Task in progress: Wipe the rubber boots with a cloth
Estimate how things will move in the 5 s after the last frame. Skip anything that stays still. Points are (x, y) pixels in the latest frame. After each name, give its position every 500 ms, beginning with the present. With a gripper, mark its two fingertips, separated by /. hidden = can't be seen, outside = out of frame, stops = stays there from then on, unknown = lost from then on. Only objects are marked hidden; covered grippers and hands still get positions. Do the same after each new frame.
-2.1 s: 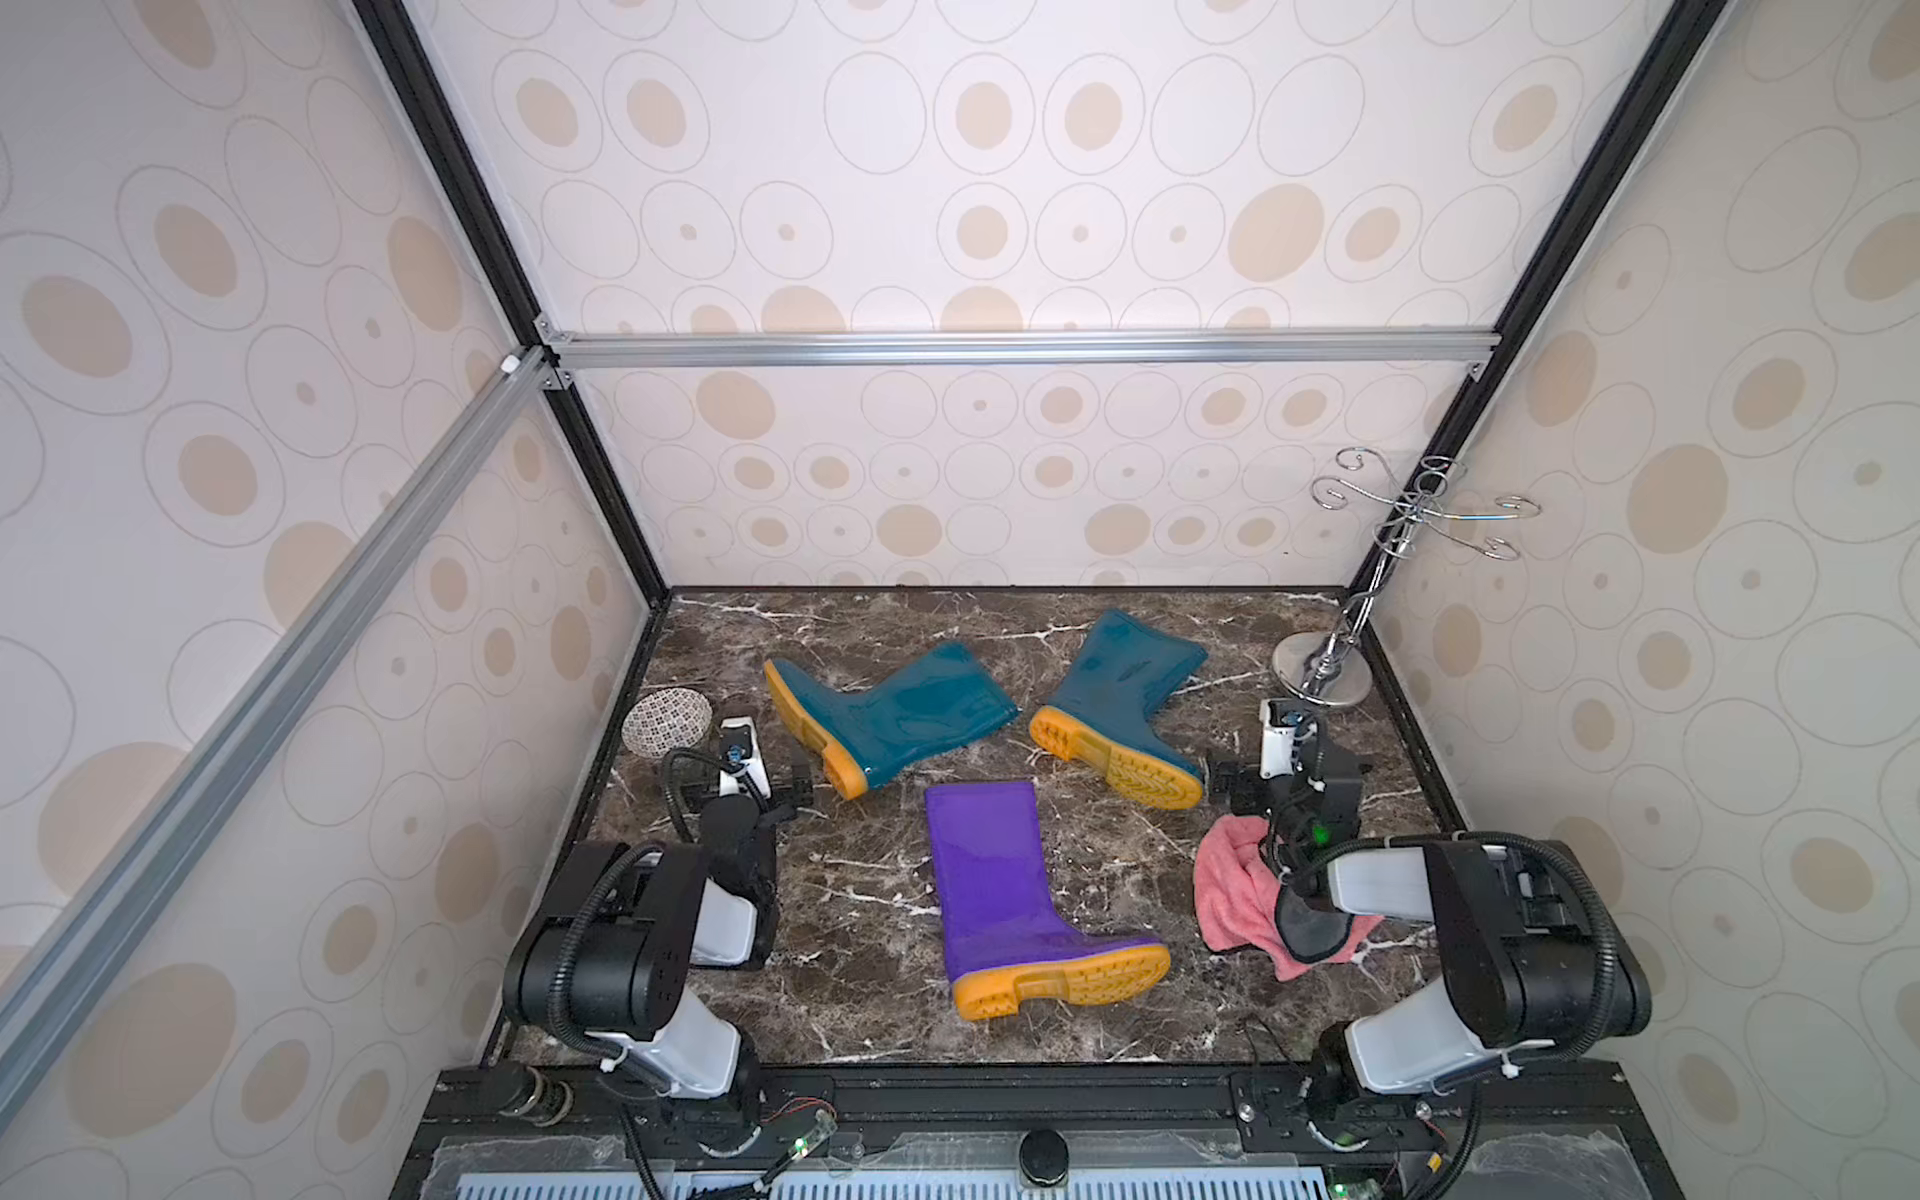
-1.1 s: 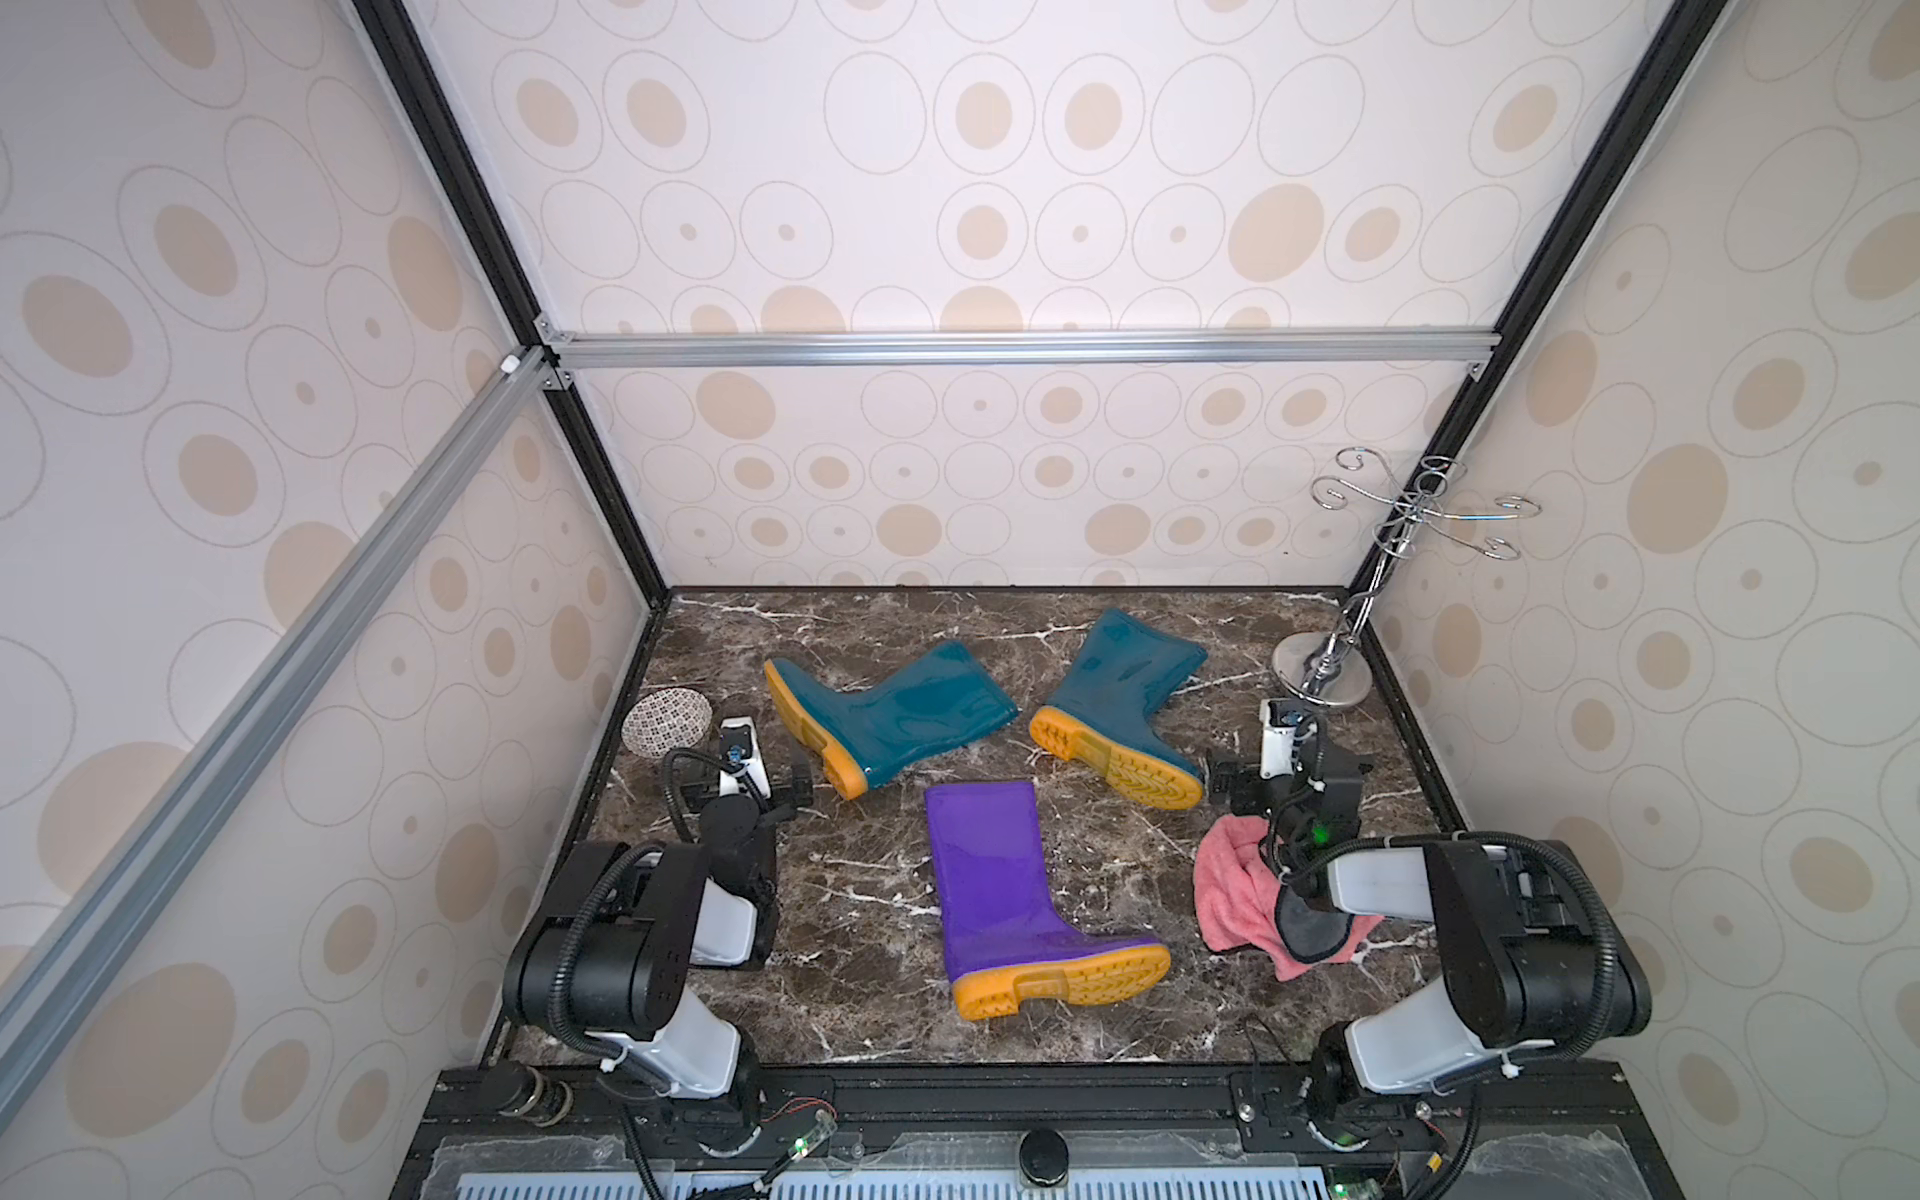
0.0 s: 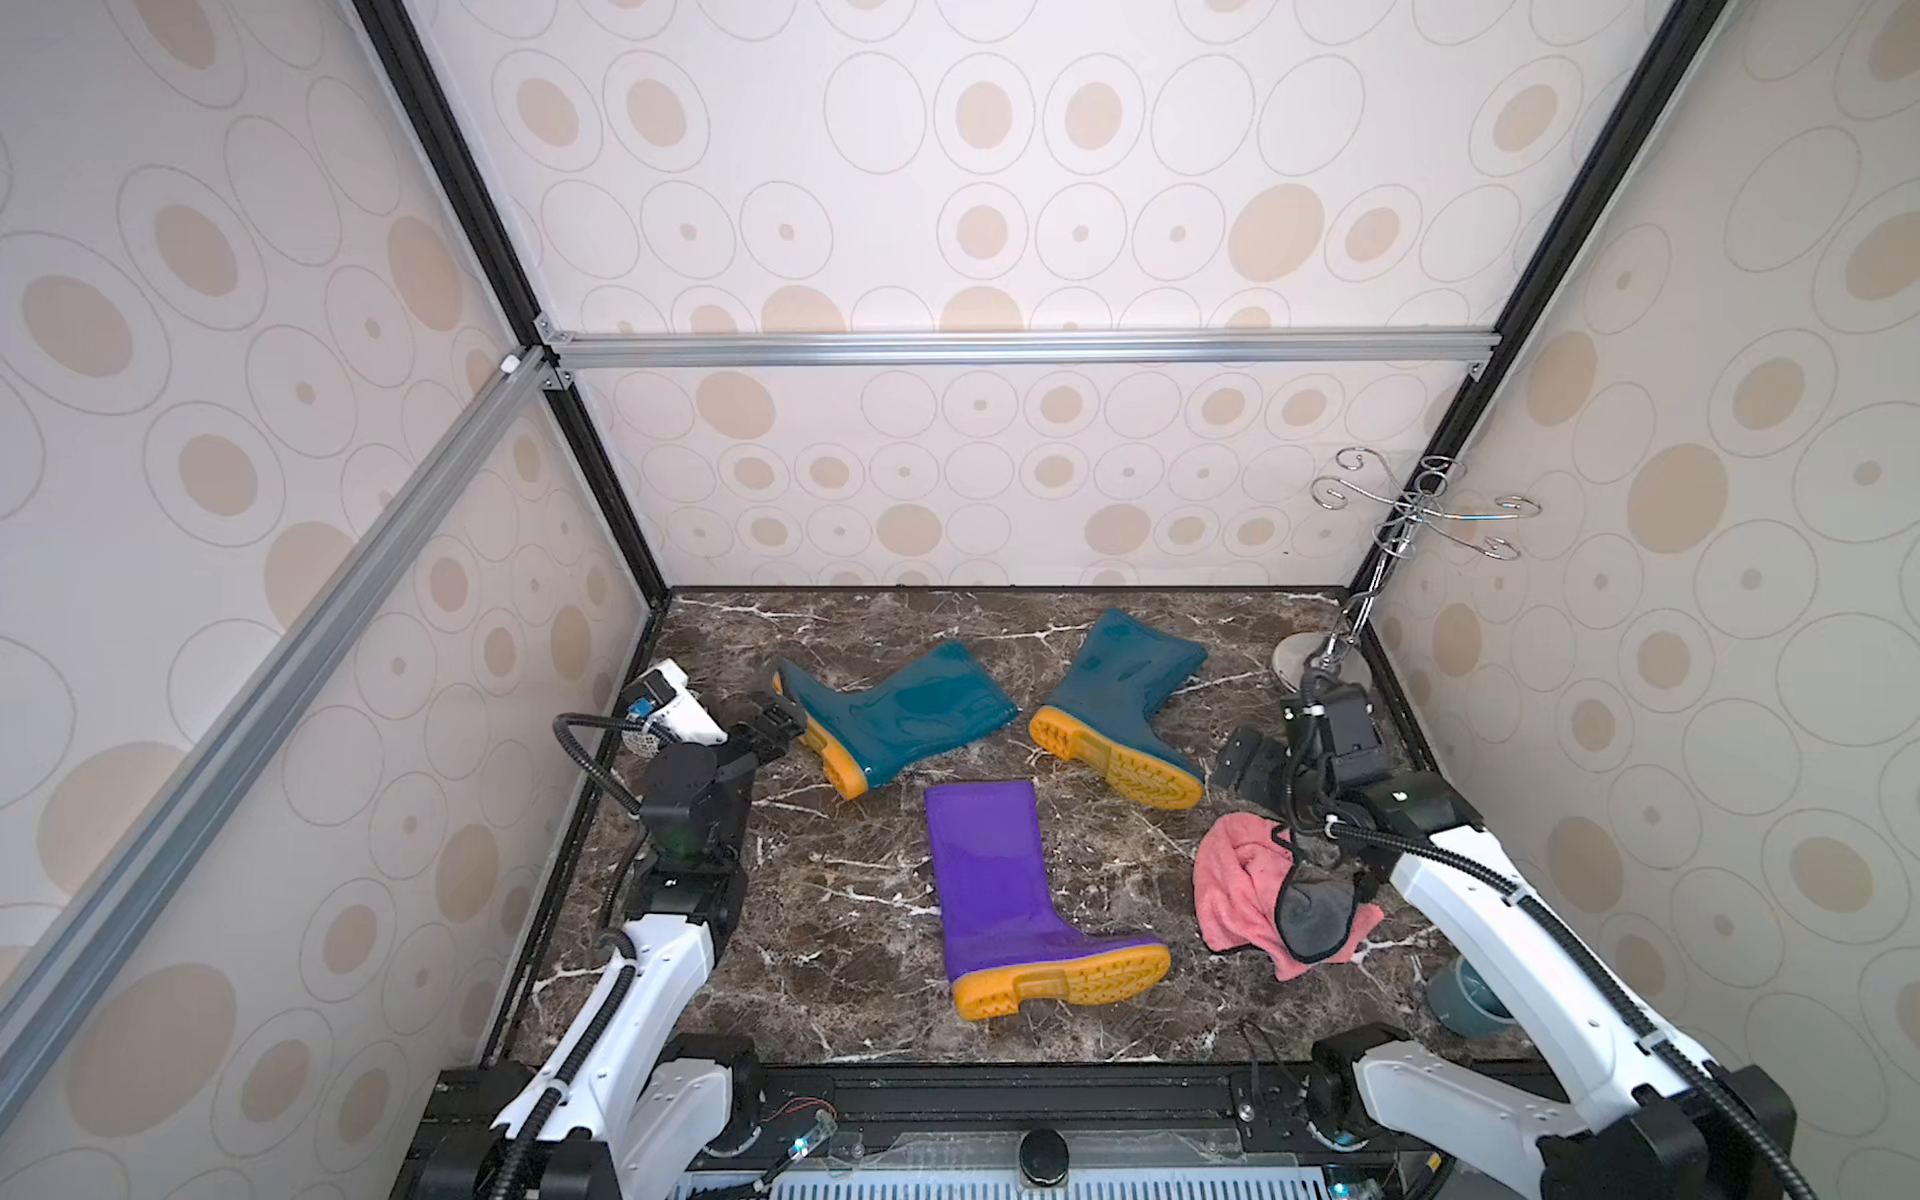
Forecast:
pink cloth: (1281, 894) (1273, 890) (1250, 879) (1227, 867) (1167, 818) (1096, 793) (1051, 825) (1090, 777) (1149, 712) (1203, 691) (1225, 697)
robot's left gripper: (719, 697)/(778, 662) (838, 783)/(900, 765) (895, 866)/(962, 867) (957, 933)/(1021, 970) (945, 978)/(995, 1005) (943, 980)/(986, 1005) (886, 933)/(942, 942) (920, 919)/(996, 927) (962, 907)/(1038, 896) (993, 921)/(1071, 913) (1015, 941)/(1095, 940)
robot's right gripper: (1229, 748)/(1301, 786) (1240, 865)/(1314, 898) (1221, 874)/(1245, 885) (1215, 858)/(1216, 859) (1195, 803)/(1196, 804) (1108, 782)/(1108, 782) (1067, 807)/(1068, 807) (1143, 717)/(1144, 717) (1165, 705)/(1166, 705) (1236, 681)/(1237, 681) (1257, 690)/(1258, 690)

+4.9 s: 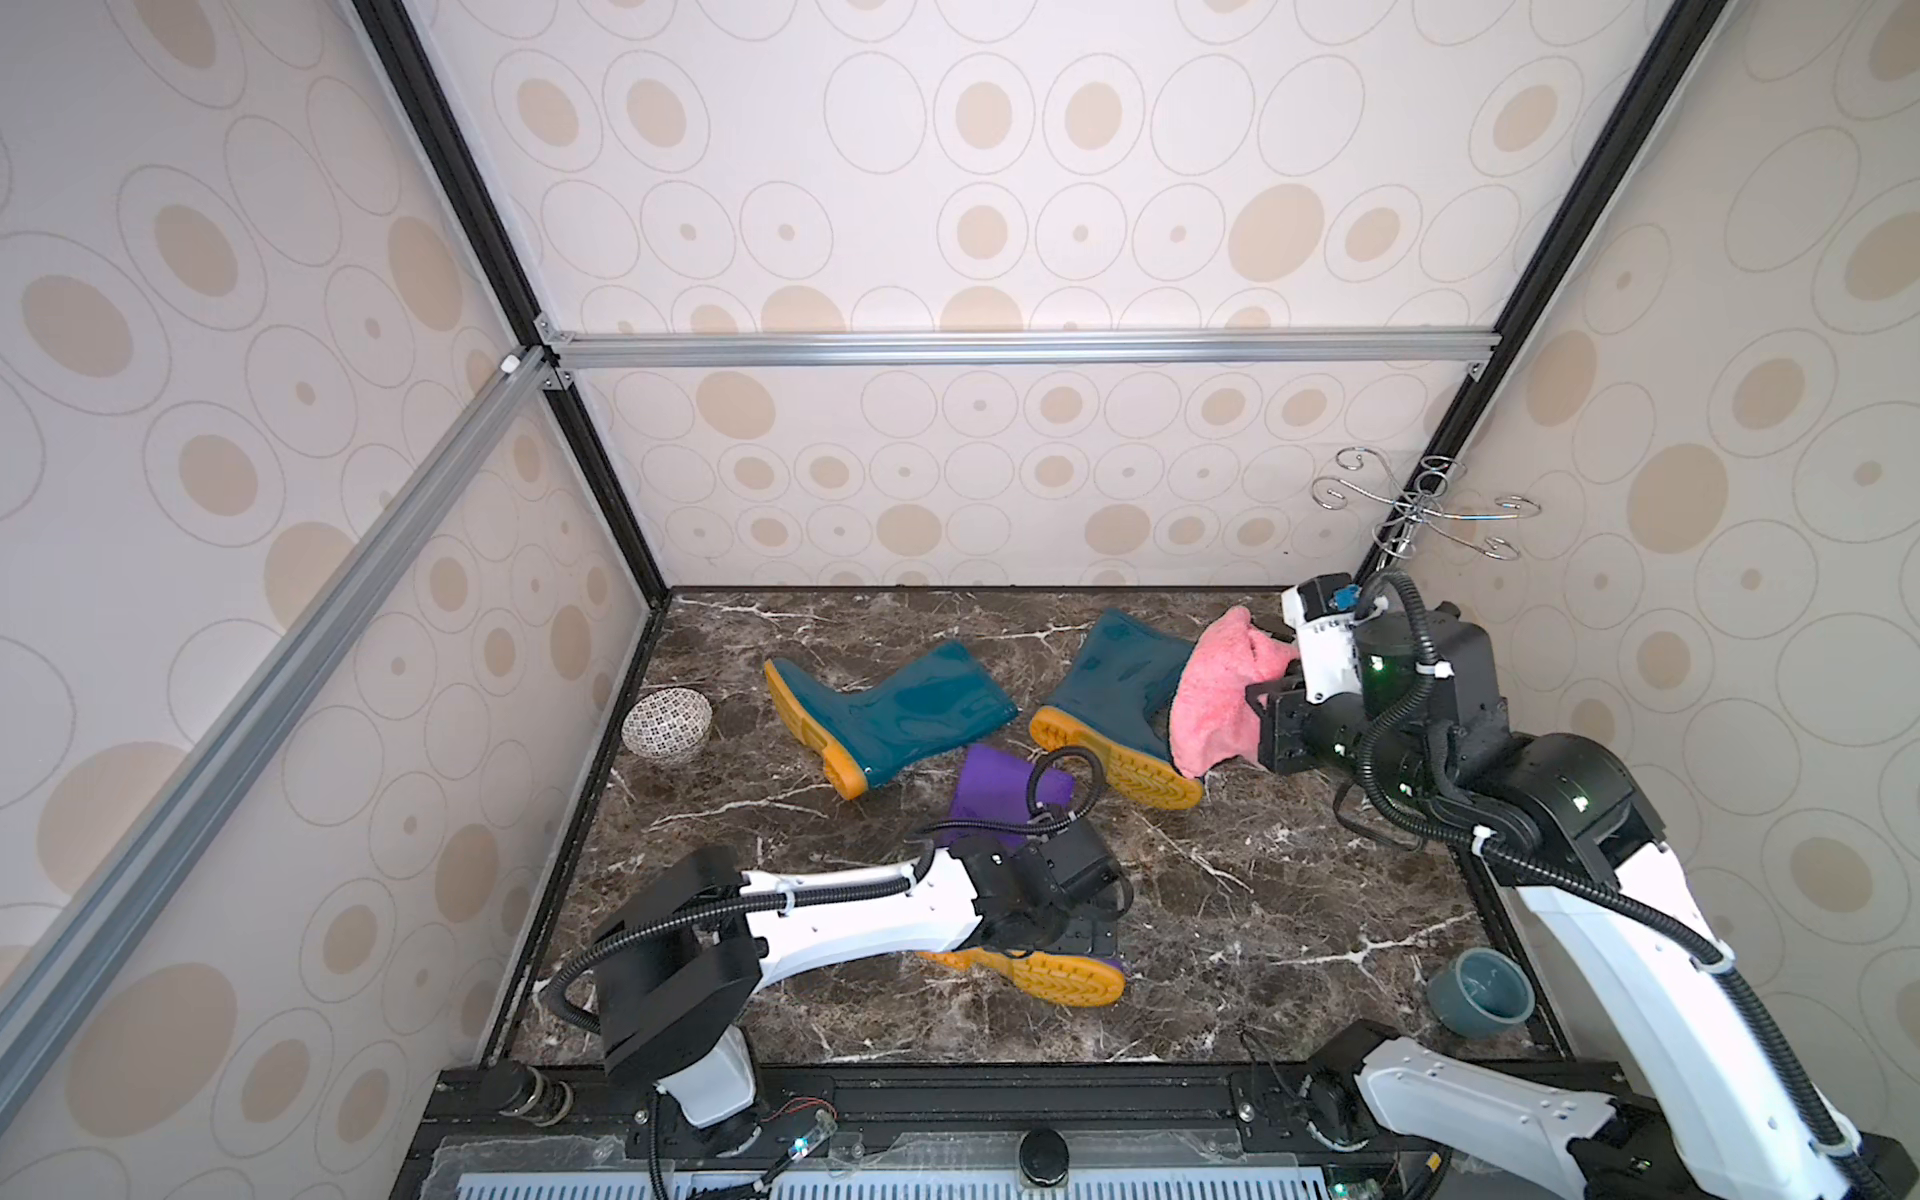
purple rubber boot: (1014, 885) (984, 912) (978, 912) (980, 912) (1003, 915) (1036, 923) (1004, 921) stops
pink cloth: (1227, 693) (1215, 723) (1182, 747) (1180, 747) (1176, 747) (1086, 795) (1007, 843) (1003, 854) (1073, 881) (1041, 878) (1019, 872)
robot's left gripper: (1024, 937)/(1103, 934) (953, 943)/(1033, 959) (937, 934)/(1025, 926) (945, 996)/(1022, 981) (951, 1003)/(987, 998) (945, 962)/(966, 964) (913, 923)/(928, 927) (918, 923)/(930, 927) stops
robot's right gripper: (1254, 689)/(1255, 688) (1244, 717)/(1245, 716) (1207, 737)/(1208, 737) (1204, 738)/(1205, 738) (1201, 741)/(1202, 740) (1107, 778)/(1108, 778) (1000, 842)/(1001, 842) (961, 857)/(962, 857) (1075, 882)/(1075, 882) (1071, 907)/(1072, 906) (942, 851)/(943, 851)

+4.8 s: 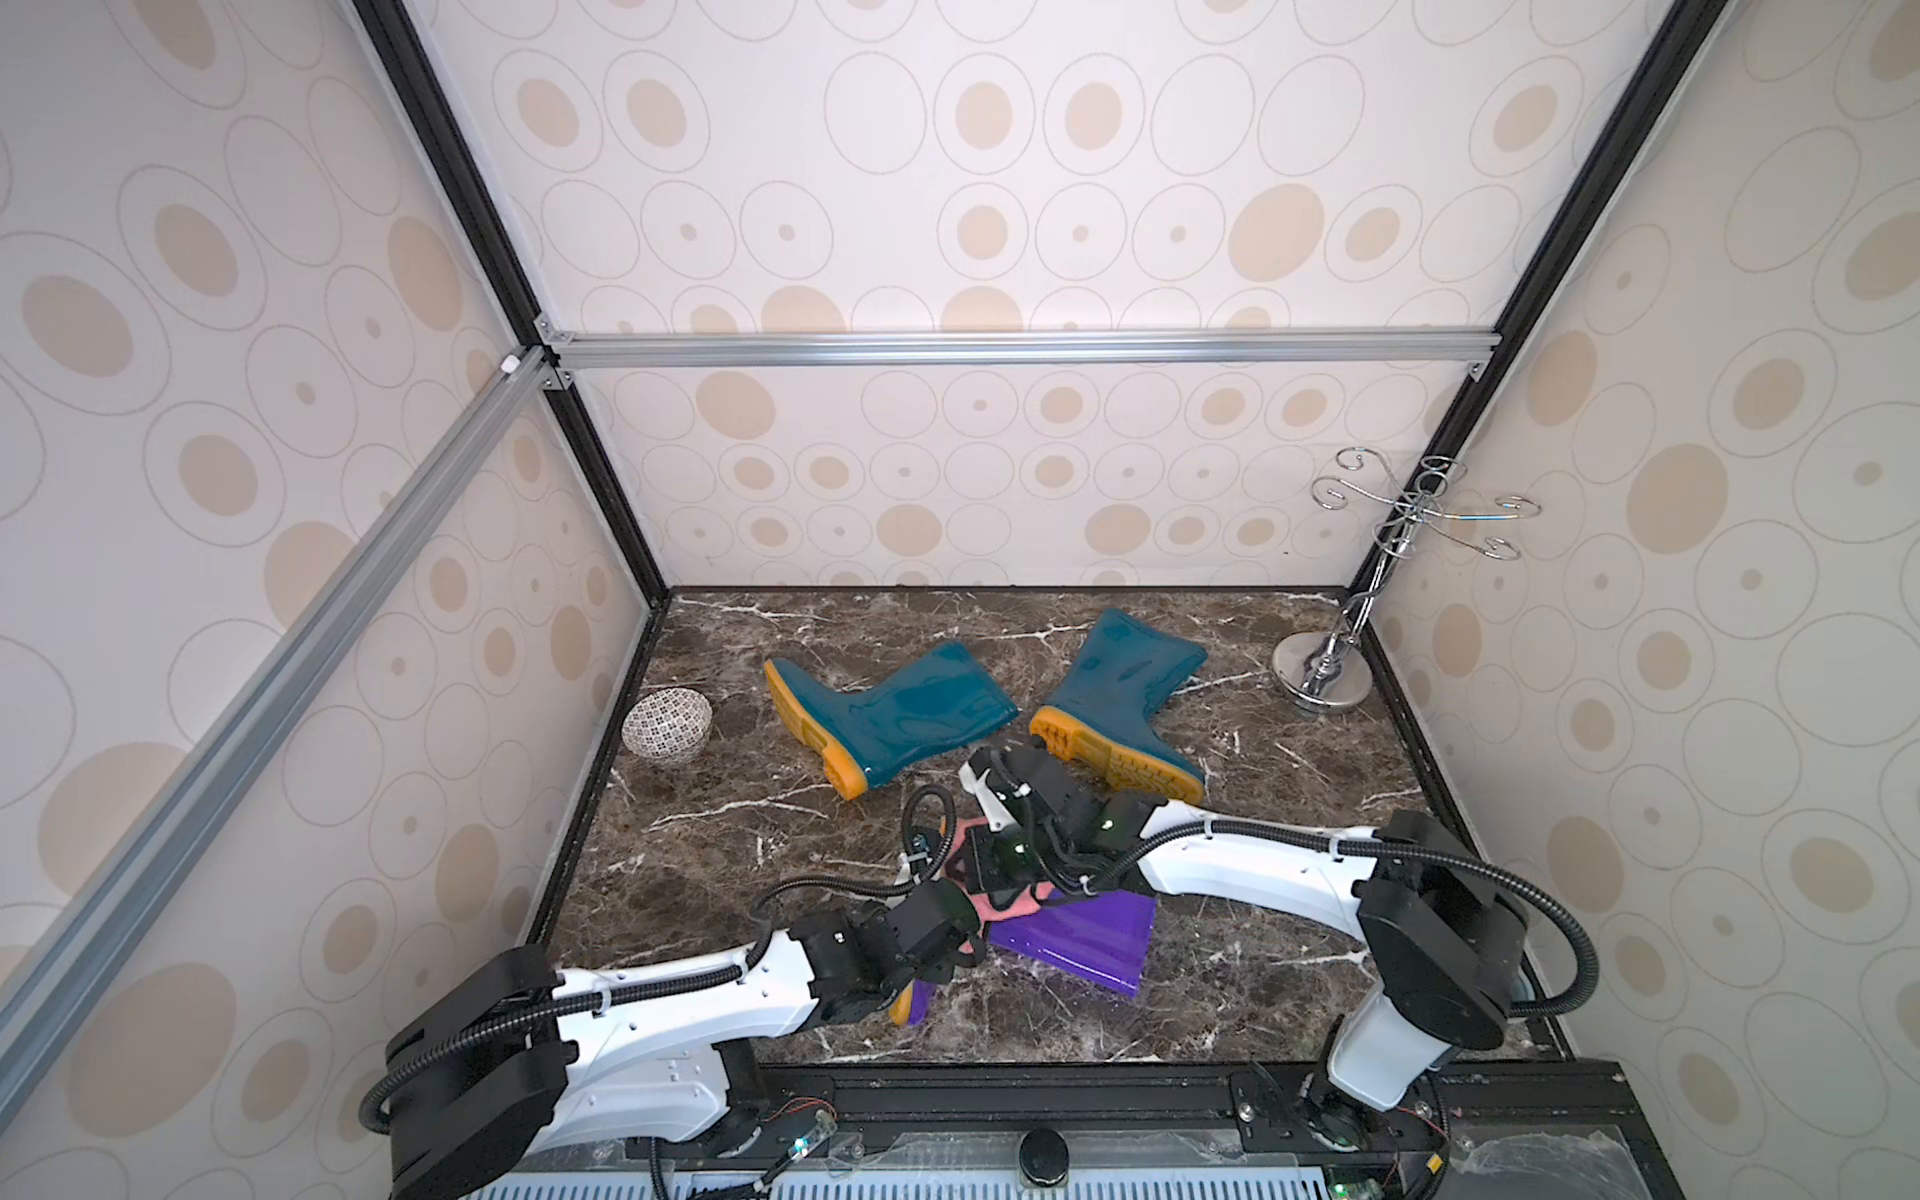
pink cloth: (999, 870) (1049, 875) (1069, 875) (978, 849) (1068, 879) (1062, 891) (1019, 881) (1012, 879) (990, 860) (967, 841) (1072, 871)
robot's right gripper: (954, 867)/(955, 866) (1046, 881)/(1047, 881) (1091, 890)/(1092, 890) (958, 840)/(959, 840) (1090, 883)/(1091, 883) (1070, 900)/(1070, 899) (978, 860)/(979, 860) (1091, 904)/(1091, 904) (1053, 901)/(1054, 901) (949, 829)/(950, 828) (1091, 871)/(1092, 871)

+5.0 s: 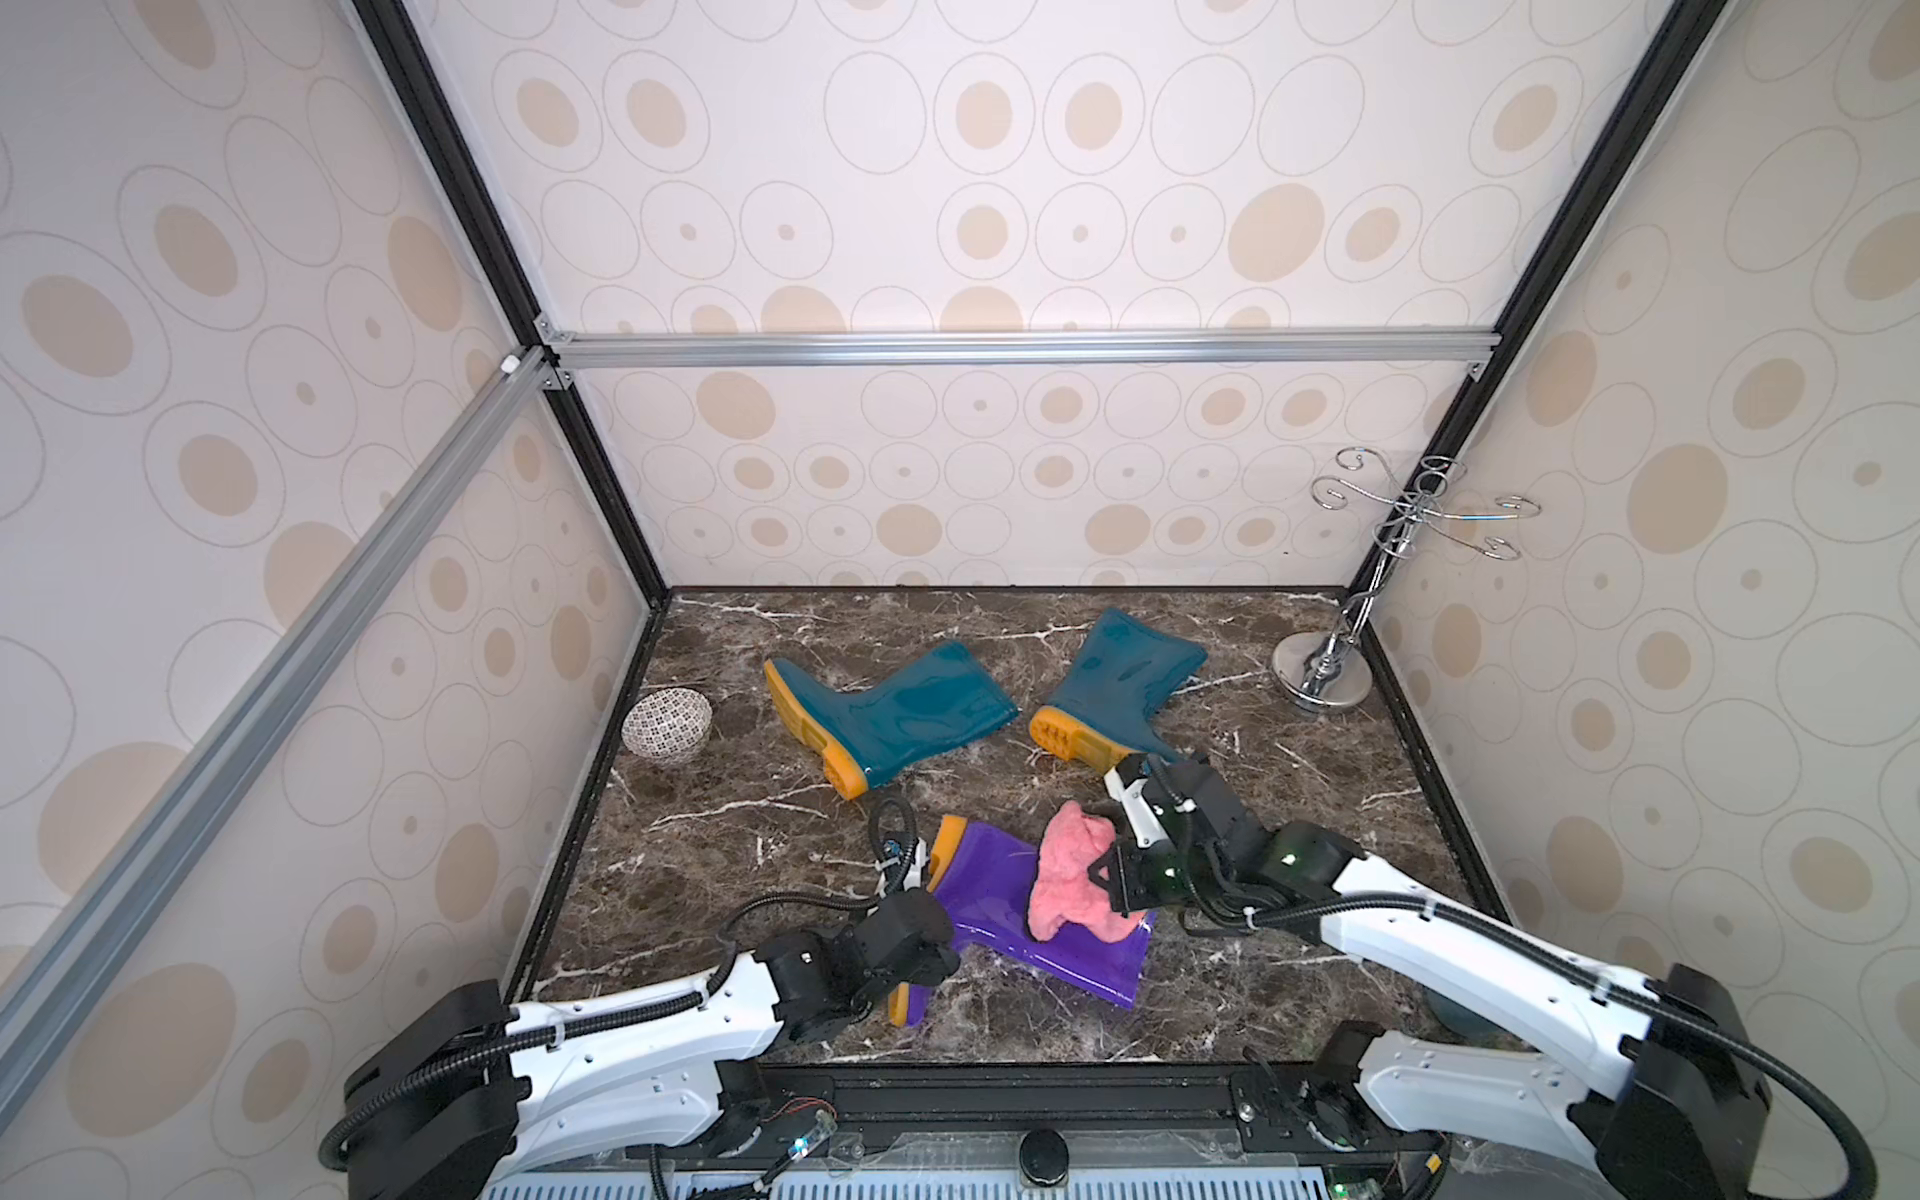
pink cloth: (1080, 873) (1019, 883) (1038, 890) (1122, 895) (1037, 853) (1035, 857) (1026, 905) (991, 934) (979, 939) (995, 893) (1045, 897)
robot's right gripper: (1097, 869)/(1098, 869) (1019, 898)/(1020, 898) (970, 870)/(971, 870) (1119, 868)/(1120, 868) (994, 824)/(995, 824) (1021, 852)/(1021, 852) (1055, 908)/(1056, 908) (969, 962)/(969, 962) (971, 980)/(972, 980) (984, 894)/(984, 894) (1031, 863)/(1031, 863)

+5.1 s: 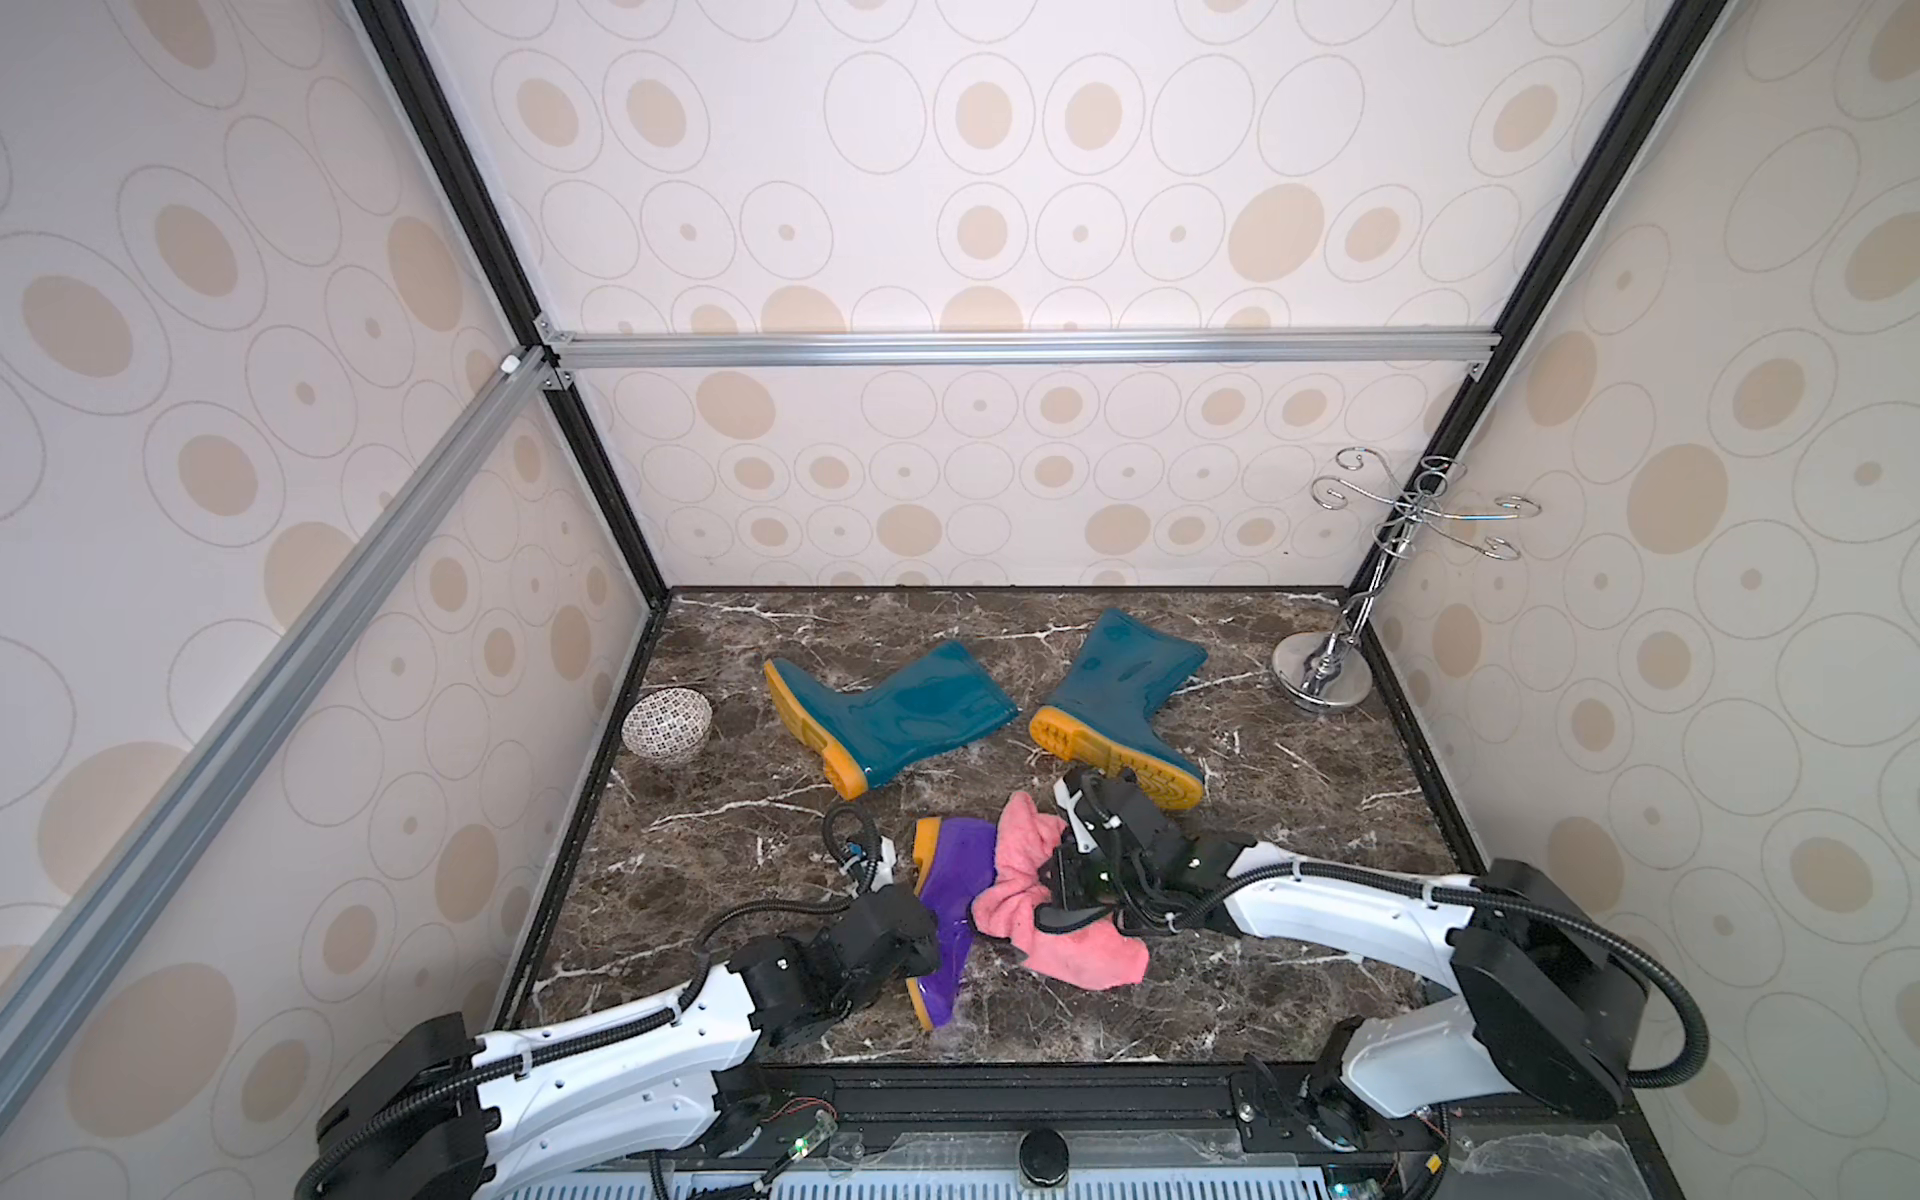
pink cloth: (1053, 900) (1137, 915) (1002, 864) (1038, 869) (1103, 889) (1039, 867) (1063, 874) (1065, 877) (1026, 866) (1088, 887) (1075, 885)
robot's right gripper: (1048, 870)/(1048, 870) (1137, 876)/(1137, 876) (967, 862)/(967, 862) (1037, 861)/(1038, 861) (1097, 879)/(1098, 879) (953, 843)/(954, 843) (1104, 871)/(1105, 871) (1044, 885)/(1045, 885) (966, 846)/(966, 846) (1099, 880)/(1099, 880) (1005, 849)/(1005, 849)

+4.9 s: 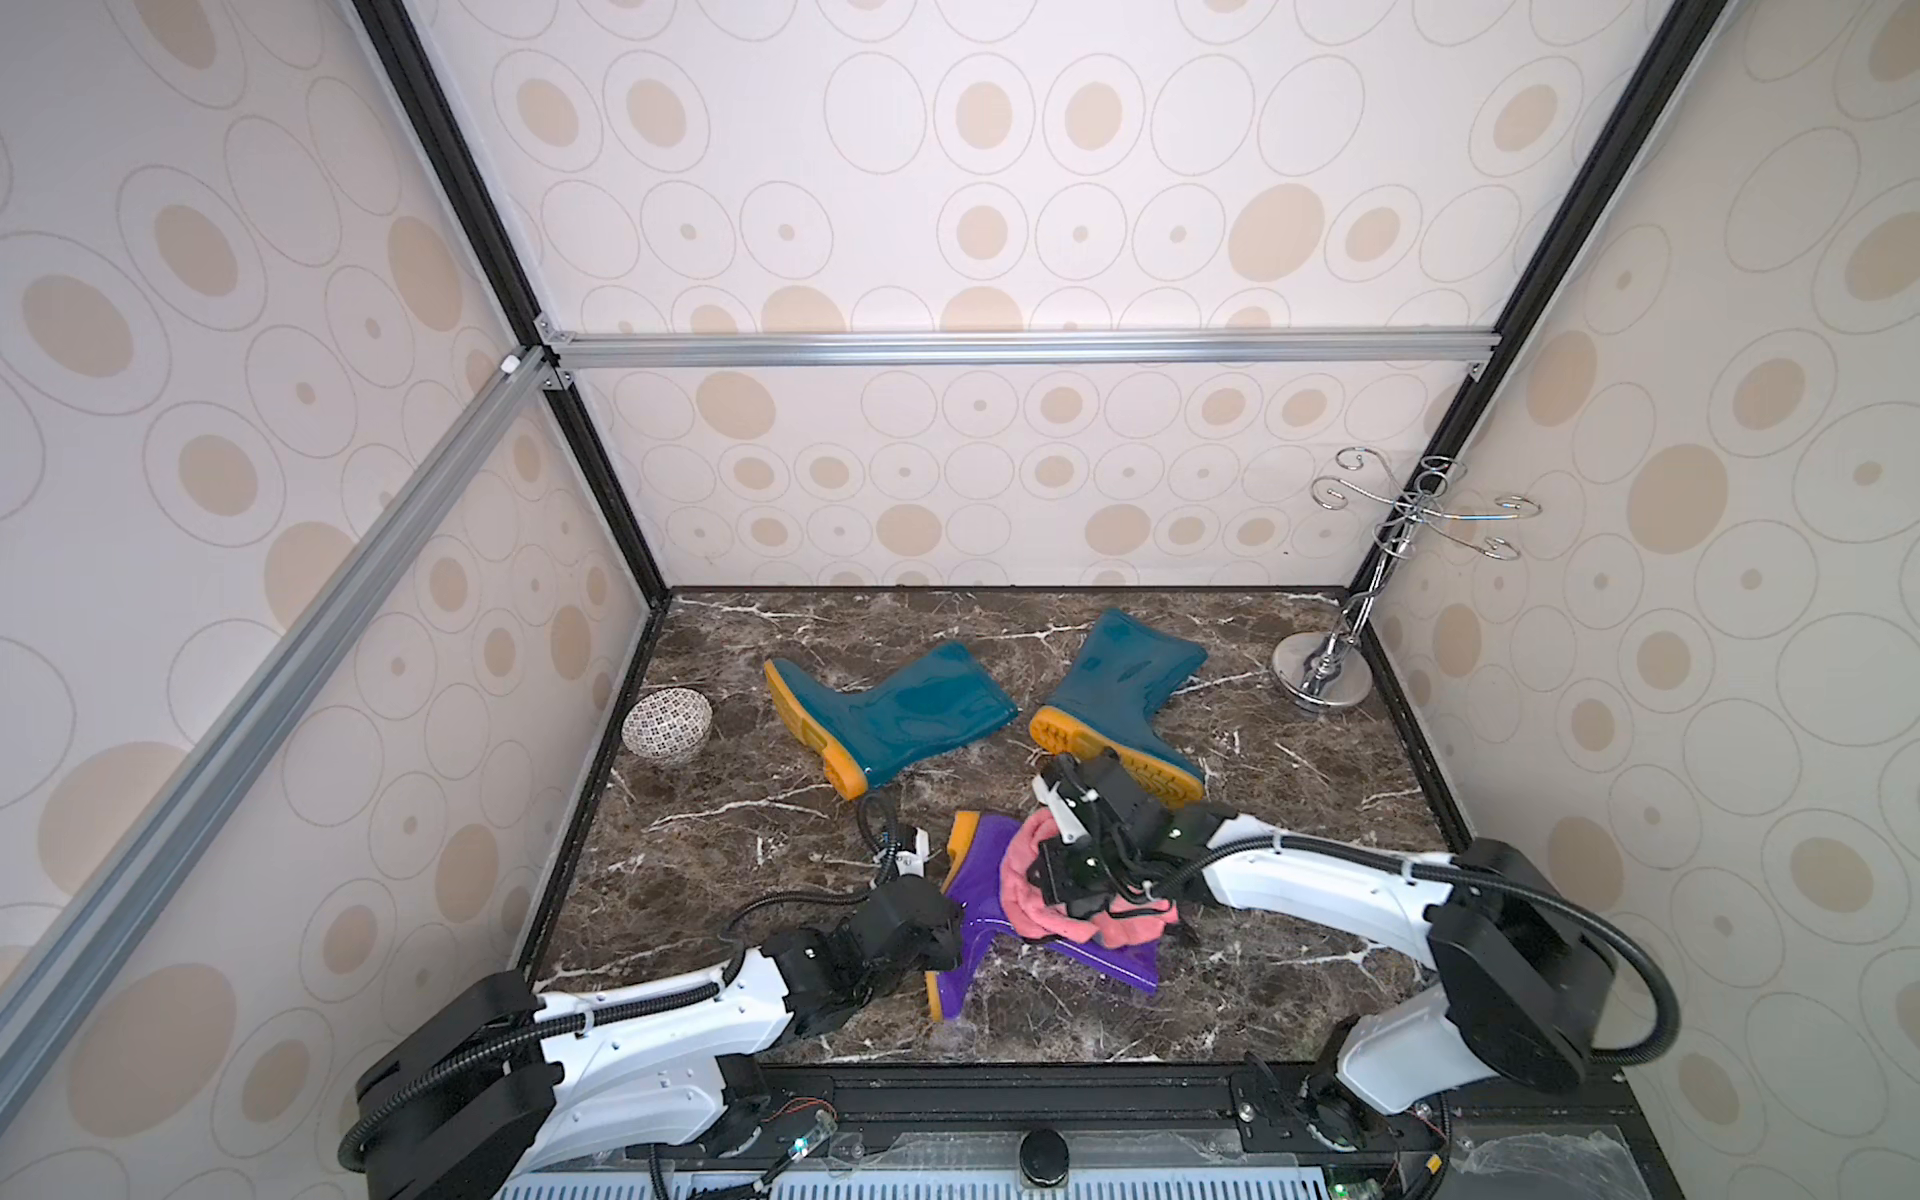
pink cloth: (1074, 885) (1080, 883) (1089, 883) (1064, 862) (1045, 849) (1079, 877) (1042, 855) (1050, 856) (1052, 849) (992, 796) (999, 798)
robot's right gripper: (1035, 871)/(1036, 871) (1005, 839)/(1006, 839) (1104, 868)/(1105, 868) (1024, 835)/(1025, 835) (1046, 858)/(1046, 858) (1109, 888)/(1110, 887) (999, 815)/(1000, 815) (1065, 861)/(1065, 861) (1050, 857)/(1051, 857) (979, 762)/(979, 762) (1023, 815)/(1024, 815)

